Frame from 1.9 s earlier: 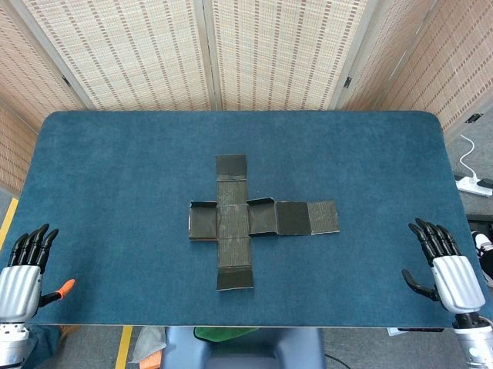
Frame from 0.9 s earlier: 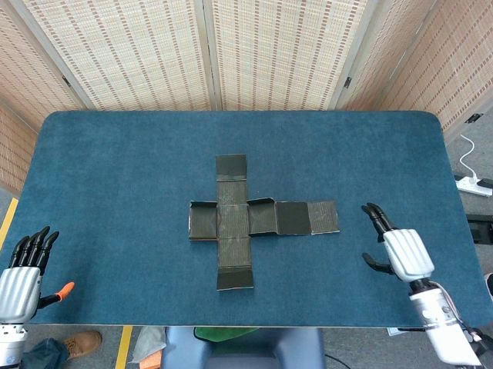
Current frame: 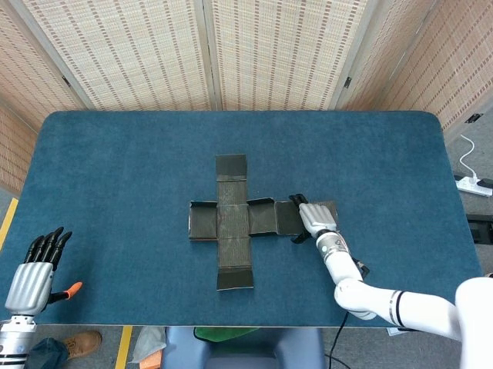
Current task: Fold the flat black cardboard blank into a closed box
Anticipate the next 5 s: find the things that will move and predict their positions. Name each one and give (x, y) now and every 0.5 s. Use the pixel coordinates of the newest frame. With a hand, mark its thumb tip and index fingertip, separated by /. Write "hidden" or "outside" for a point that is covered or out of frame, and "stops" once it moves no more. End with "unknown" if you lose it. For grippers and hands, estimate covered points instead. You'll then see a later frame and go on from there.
black cardboard box blank: (250, 220) (250, 220) (250, 220) (240, 226) (227, 234) (226, 236) (233, 236) (239, 236) (241, 238) (239, 239) (237, 243)
left robot hand: (81, 284)/(71, 233) (79, 284)/(70, 234) (79, 284)/(68, 234) (105, 257)/(100, 214) (135, 241)/(138, 198) (152, 242)/(160, 199) (172, 244)/(181, 201) (185, 245)/(190, 202) (194, 248)/(198, 204) (201, 249)/(208, 204) (207, 261)/(216, 215)
right robot hand: (293, 240)/(290, 197) (287, 239)/(283, 198) (285, 237)/(280, 197) (275, 241)/(267, 202) (260, 247)/(250, 207) (260, 247)/(250, 208) (263, 247)/(252, 209) (267, 247)/(256, 208) (268, 248)/(257, 209) (263, 246)/(248, 209) (251, 246)/(233, 217)

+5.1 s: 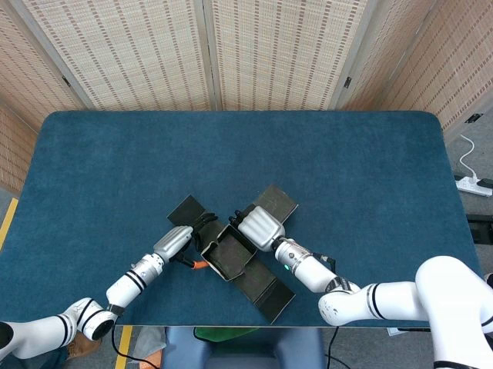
black cardboard box blank: (236, 244) (233, 249) (228, 249) (229, 250) (221, 239) (203, 214) (188, 200) (186, 206) (187, 212) (192, 217) (198, 224)
left robot hand: (208, 264)/(217, 218) (212, 276)/(219, 230) (213, 282)/(216, 239) (212, 283)/(216, 241) (204, 271)/(204, 233) (187, 247)/(183, 218) (175, 234)/(172, 209) (175, 242)/(173, 212) (179, 250)/(178, 216) (186, 258)/(185, 220) (192, 266)/(193, 227)
right robot hand: (248, 247)/(230, 219) (233, 247)/(217, 227) (224, 248)/(206, 234) (222, 249)/(199, 235) (245, 245)/(217, 221) (278, 235)/(257, 197) (279, 227)/(268, 183) (246, 226)/(229, 176) (225, 228)/(202, 186) (217, 239)/(192, 213) (215, 253)/(192, 235)

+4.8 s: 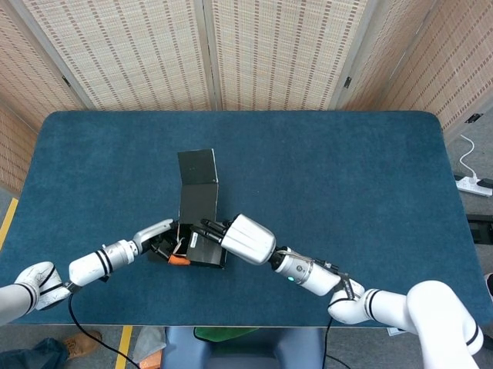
black cardboard box blank: (196, 220) (200, 231) (201, 235) (201, 234) (202, 235) (203, 236) (204, 236) stops
left robot hand: (190, 262)/(190, 224) (196, 271)/(197, 232) (198, 274)/(200, 236) (198, 275)/(201, 235) (199, 278)/(202, 235) (200, 280)/(203, 235) stops
right robot hand: (216, 248)/(192, 228) (215, 261)/(193, 245) (215, 268)/(198, 255) (216, 269)/(202, 258) (215, 270)/(203, 259) (216, 272)/(202, 261) (218, 273)/(205, 263) (219, 274)/(205, 263) (216, 273)/(203, 261) (219, 271)/(205, 258) (221, 273)/(207, 260)

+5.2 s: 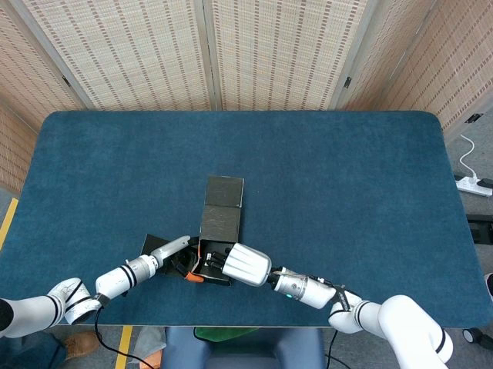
black cardboard box blank: (207, 238) (208, 238) (208, 238) (206, 238) (206, 234) (208, 232) (209, 231) (209, 231) (205, 224) (203, 223) (197, 219)
left robot hand: (203, 280)/(206, 238) (203, 280)/(206, 238) (202, 281)/(205, 238) (202, 279)/(204, 238) (200, 275)/(203, 234) (197, 274)/(203, 226) (191, 269)/(198, 218) (186, 264)/(190, 210) (183, 263)/(185, 208) (183, 265)/(186, 210) (179, 267)/(183, 213)
right robot hand: (220, 274)/(207, 262) (217, 276)/(210, 268) (216, 277)/(210, 270) (216, 274)/(209, 267) (223, 271)/(212, 260) (246, 263)/(220, 237) (254, 270)/(236, 227) (243, 282)/(245, 232) (230, 271)/(238, 221) (224, 272)/(233, 224) (217, 262)/(228, 216)

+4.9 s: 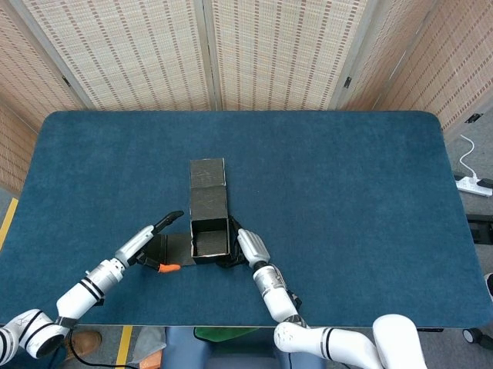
black cardboard box blank: (198, 221) (194, 214) (203, 185) (199, 180) (213, 196) (211, 204) (205, 213) (204, 219) (203, 224) (201, 227) (204, 222)
left robot hand: (180, 267)/(183, 213) (176, 267)/(180, 212) (173, 264)/(174, 238) (187, 306)/(198, 282) (176, 245)/(183, 217) (180, 240)/(189, 218) (188, 249)/(200, 230) (189, 261)/(202, 247) (191, 267)/(203, 254) (191, 270)/(202, 258) (189, 265)/(205, 251)
right robot hand: (218, 264)/(229, 217) (214, 256)/(226, 214) (213, 231)/(233, 191) (212, 225)/(235, 187) (220, 247)/(238, 204) (216, 258)/(230, 211) (214, 265)/(226, 220) (219, 268)/(226, 223) (220, 273)/(224, 227) (222, 276)/(222, 230) (222, 272)/(224, 226)

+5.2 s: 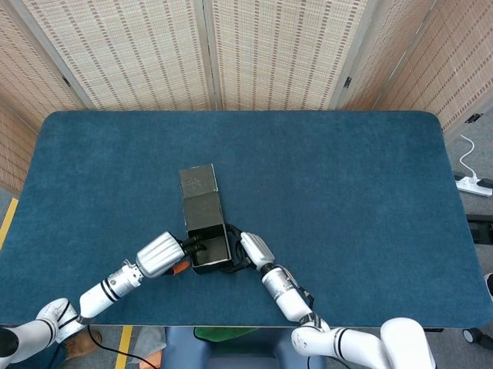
black cardboard box blank: (205, 220) (201, 216) (203, 217) (204, 217) (204, 217) (204, 216) (205, 214) (204, 218) (203, 226) (198, 250) (194, 250)
left robot hand: (189, 263)/(206, 248) (182, 255)/(196, 222) (176, 254)/(182, 209) (168, 260)/(171, 210) (173, 265)/(175, 217) (184, 266)/(185, 220) (191, 263)/(188, 222) (193, 265)/(189, 222) (193, 269)/(190, 224) (184, 264)/(187, 219) (180, 264)/(183, 214)
right robot hand: (222, 270)/(225, 224) (212, 266)/(220, 219) (217, 275)/(225, 225) (235, 265)/(238, 210) (246, 251)/(249, 193) (251, 244)/(255, 193) (258, 240)/(265, 199) (241, 227)/(242, 193) (211, 209)/(201, 179) (190, 250)/(186, 217) (198, 262)/(187, 214)

